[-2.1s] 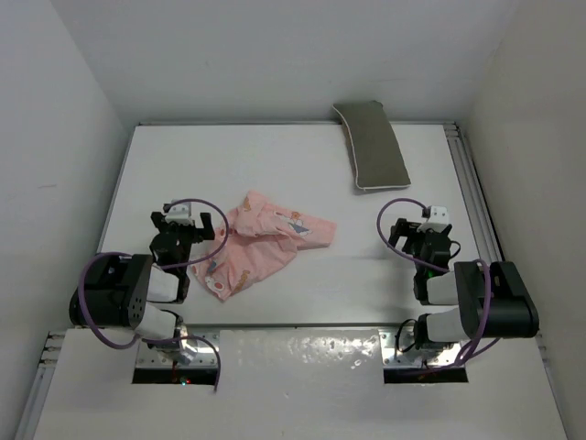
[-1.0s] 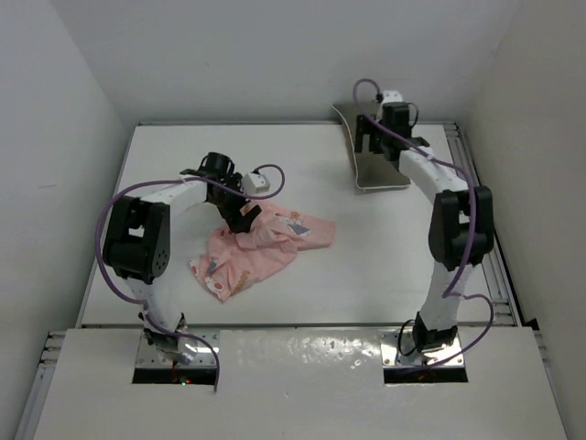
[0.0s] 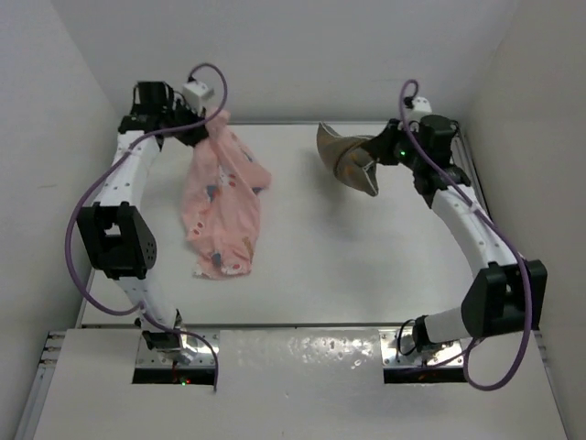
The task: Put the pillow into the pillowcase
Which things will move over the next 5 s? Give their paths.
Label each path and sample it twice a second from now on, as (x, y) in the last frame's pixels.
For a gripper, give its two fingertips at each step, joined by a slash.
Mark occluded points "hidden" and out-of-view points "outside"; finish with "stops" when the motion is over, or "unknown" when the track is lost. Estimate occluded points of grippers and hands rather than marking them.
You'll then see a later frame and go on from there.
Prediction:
pink rabbit-print pillowcase: (223, 200) (258, 161) (273, 176) (274, 177) (278, 188) (287, 190) (282, 182) (264, 180) (260, 182) (260, 178) (254, 179)
grey-brown pillow with white piping: (348, 159) (404, 188) stops
robot's left gripper: (210, 135)/(211, 136) (281, 150)/(284, 160) (258, 166)/(259, 167) (182, 170)/(203, 171) (199, 165)/(222, 167) (242, 166)/(247, 168) (196, 157)/(198, 157) (209, 181)/(211, 182) (209, 174)/(210, 175) (197, 157)/(199, 158) (179, 142)/(181, 143)
robot's right gripper: (366, 144)/(368, 145) (408, 178)/(434, 196) (349, 161)/(368, 161) (277, 207)/(298, 195) (297, 216)/(298, 215) (310, 190)/(311, 190) (363, 195)/(363, 195) (328, 190)/(351, 193) (292, 199)/(315, 195) (319, 207)/(320, 207) (341, 157)/(342, 157)

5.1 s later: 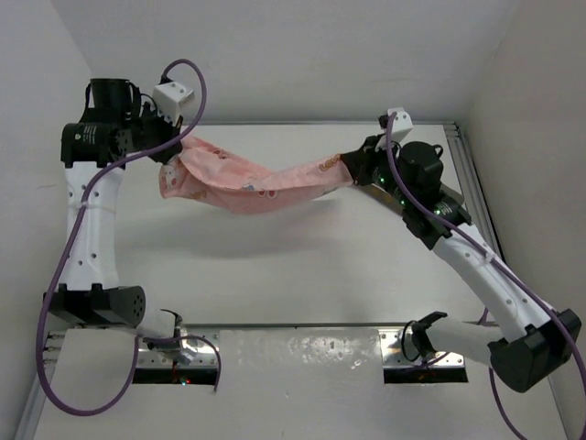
pink rabbit-print pillowcase: (252, 181) (293, 222) (317, 235) (307, 216) (282, 148) (273, 134) (220, 171) (211, 208) (240, 239) (239, 239) (239, 227)
robot's left gripper: (180, 146)/(182, 148) (177, 157)/(203, 168) (248, 226)/(260, 239) (256, 235)/(257, 235) (189, 111)/(191, 112) (171, 88)/(173, 89) (174, 96)/(175, 98) (308, 205)/(311, 228) (214, 162)/(227, 170) (181, 210)/(203, 218) (150, 220)/(152, 220)
robot's right gripper: (343, 154)/(344, 154) (337, 151)/(338, 151) (342, 166)/(343, 166) (345, 172)/(346, 172) (382, 111)/(383, 111) (377, 101)/(378, 102) (280, 114)/(281, 114) (337, 135)/(360, 150) (306, 202)/(328, 202) (316, 255)/(341, 255) (330, 223)/(331, 223)

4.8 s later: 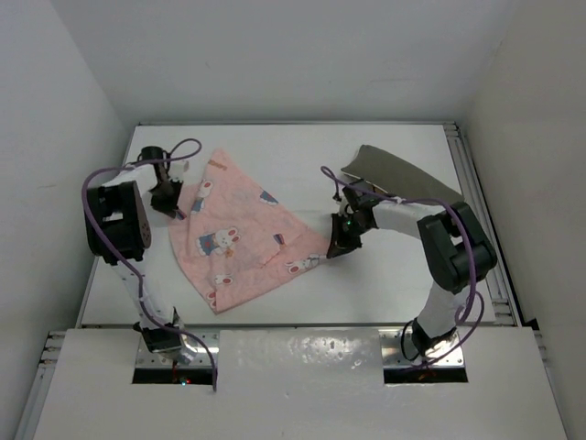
pink rabbit-print pillowcase: (236, 235) (243, 217) (245, 217) (242, 220) (221, 219) (216, 218) (216, 218) (216, 218) (217, 215) (219, 212) (221, 211)
robot's left gripper: (172, 216)/(174, 216) (150, 197)/(166, 198) (253, 194)/(267, 205) (211, 205)/(228, 210) (172, 209)/(190, 210) (253, 179)/(270, 190) (254, 201)/(264, 208) (255, 207)/(266, 214) (255, 206)/(256, 206) (240, 187)/(242, 188) (250, 184)/(251, 185)
robot's right gripper: (328, 256)/(329, 256) (304, 179)/(324, 180) (335, 193)/(363, 197) (304, 201)/(304, 201) (277, 194)/(278, 194) (289, 201)/(307, 203) (294, 198)/(312, 205) (291, 194)/(305, 202) (300, 204)/(300, 204) (308, 205)/(309, 206) (348, 155)/(379, 150)

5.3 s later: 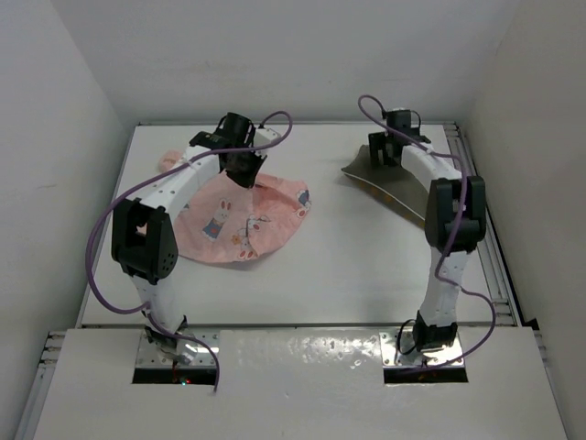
grey-brown pillow with white piping: (405, 188) (402, 199) (347, 222) (317, 214) (314, 199) (316, 200) (317, 205) (317, 205) (321, 202) (324, 202) (326, 213)
robot's left gripper: (252, 185)/(253, 186) (251, 185)/(252, 186) (252, 185)/(254, 186) (254, 191)/(256, 192) (270, 208)/(271, 209) (278, 204)/(278, 205) (249, 184)/(259, 191) (248, 212)/(261, 222) (262, 218)/(263, 219) (284, 200)/(285, 201) (258, 192)/(275, 206)
robot's right gripper: (379, 164)/(409, 160) (386, 184)/(388, 184) (333, 210)/(335, 209) (293, 194)/(295, 193) (296, 185)/(298, 185) (298, 188)/(300, 189) (291, 196)/(317, 192) (290, 206)/(315, 191) (303, 198)/(304, 198) (303, 196)/(305, 196) (295, 209)/(309, 210)

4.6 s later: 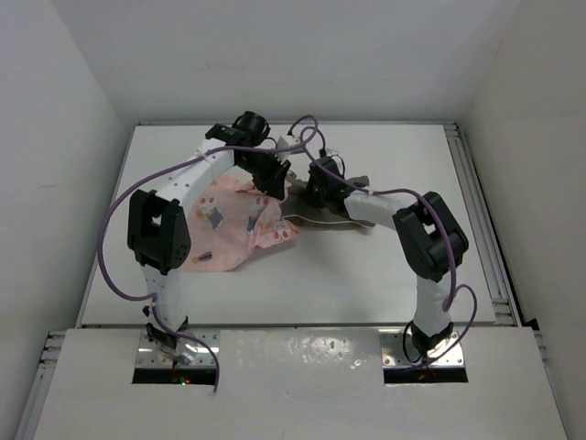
pink rabbit-print pillowcase: (229, 219) (226, 218) (225, 218) (224, 212) (224, 207) (224, 206) (227, 205) (230, 203) (230, 201) (226, 200) (222, 199)
grey-brown pillow with white piping: (325, 203) (327, 216) (327, 219) (316, 223) (312, 224) (311, 225) (312, 222) (313, 222) (313, 228) stops
robot's left gripper: (283, 197)/(284, 198) (257, 188)/(275, 201) (271, 175)/(289, 189) (283, 186)/(285, 187) (281, 178)/(282, 179) (273, 180)/(280, 186) (280, 180)/(282, 181) (286, 185)/(287, 187) (287, 196)/(289, 199) (265, 199)/(274, 209) (247, 229)/(261, 239)
robot's right gripper: (303, 198)/(304, 198) (295, 209)/(312, 210) (312, 188)/(339, 191) (312, 213)/(313, 213) (310, 216)/(311, 215) (310, 216)/(311, 216) (306, 215)/(307, 215) (307, 193)/(309, 193) (302, 217)/(328, 213) (304, 223)/(329, 207) (299, 220)/(309, 214)

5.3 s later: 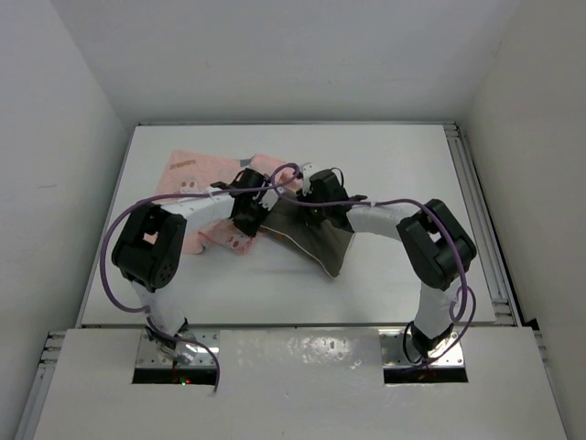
pink rabbit-print pillowcase: (220, 199) (219, 198) (218, 197) (218, 196) (225, 195) (233, 194) (233, 194) (233, 194) (233, 192) (235, 192) (238, 193)
robot's left gripper: (254, 235)/(256, 236) (285, 239)/(285, 241) (268, 199)/(276, 210) (262, 198)/(268, 204) (276, 191)/(277, 192) (274, 187)/(276, 191) (264, 193)/(271, 202) (271, 196)/(272, 197) (271, 198)/(272, 200) (276, 192)/(277, 193) (282, 190)/(283, 191)
robot's right gripper: (299, 217)/(301, 216) (291, 201)/(294, 201) (294, 215)/(296, 215) (293, 215)/(296, 215) (294, 213)/(296, 213) (290, 195)/(292, 194) (294, 221)/(297, 221) (293, 219)/(295, 219) (293, 219)/(295, 219) (294, 210)/(297, 210) (296, 199)/(298, 198)

